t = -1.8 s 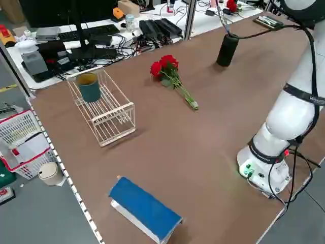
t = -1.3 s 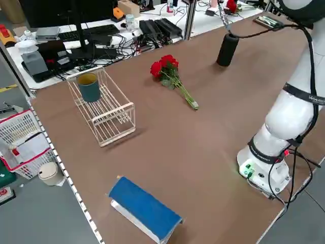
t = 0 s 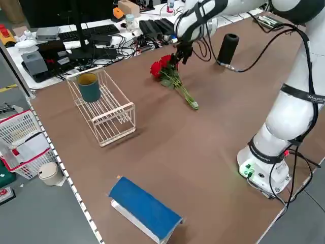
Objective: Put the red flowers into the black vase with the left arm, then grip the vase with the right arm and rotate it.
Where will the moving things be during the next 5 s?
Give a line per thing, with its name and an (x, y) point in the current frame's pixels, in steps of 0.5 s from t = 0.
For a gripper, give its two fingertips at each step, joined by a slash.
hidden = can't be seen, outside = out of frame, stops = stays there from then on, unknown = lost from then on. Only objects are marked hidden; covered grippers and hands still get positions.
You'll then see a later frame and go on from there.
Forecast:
red rose bouquet: (172, 79) (172, 79) (172, 79) (171, 79) (169, 79) (168, 72) (169, 45) (174, 9) (194, 5) (213, 2) (223, 1)
left gripper: (172, 67)/(185, 64) (172, 76)/(184, 71) (172, 86)/(183, 78) (172, 91)/(181, 84) (173, 89)/(178, 84) (172, 82)/(175, 77) (174, 54)/(177, 50) (181, 18)/(184, 15) outside outside outside

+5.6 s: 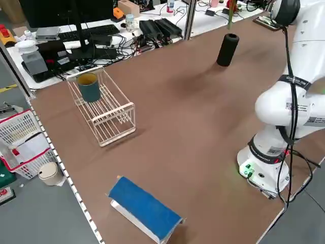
red rose bouquet: (232, 2) (234, 2) (235, 3) (237, 3) (237, 4) (237, 5) (237, 7) (236, 13) (235, 18) (235, 22) (236, 24)
left gripper: outside outside outside (237, 5)/(238, 1) (237, 6)/(238, 2) (237, 7)/(238, 3) (236, 11)/(237, 6) (235, 18)/(236, 14) (234, 25)/(235, 21) (233, 29)/(234, 25) (233, 33)/(234, 28)

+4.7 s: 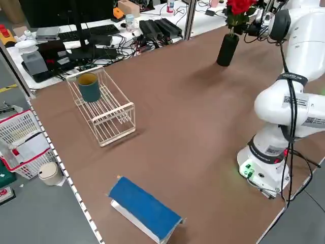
left gripper: (233, 30)/(234, 26) (233, 34)/(234, 29) (233, 36)/(234, 29) (234, 38)/(233, 28) (236, 39)/(233, 27) (237, 39)/(234, 27) (242, 38)/(238, 26) (246, 37)/(242, 25) outside outside outside

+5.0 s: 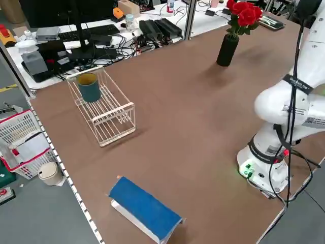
red rose bouquet: (239, 27) (239, 27) (240, 27) (239, 27) (238, 26) (238, 25) (238, 22) (239, 20) (239, 20) (240, 21) (245, 22)
black cylindrical vase: (227, 50) (227, 50) (227, 50) (227, 50) (227, 50) (227, 50) (227, 49) (227, 48) (229, 49) (231, 48) (234, 46)
right gripper: outside outside outside outside (233, 22)/(244, 27) (232, 24)/(243, 29) (231, 26)/(242, 32) (230, 29)/(240, 34) (231, 30)/(241, 34) (232, 28)/(243, 33) (234, 27)/(245, 32)

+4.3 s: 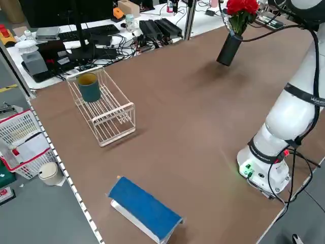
red rose bouquet: (239, 20) (243, 21) (247, 22) (251, 23) (250, 26) stops
black cylindrical vase: (230, 49) (232, 47) (235, 45) stops
right gripper: (232, 29)/(242, 34) (234, 27)/(244, 32) (236, 26)/(246, 31) (237, 25)/(248, 30) (236, 26)/(247, 31) (236, 25)/(247, 30) (237, 22)/(249, 27) (238, 19)/(251, 24) outside outside outside

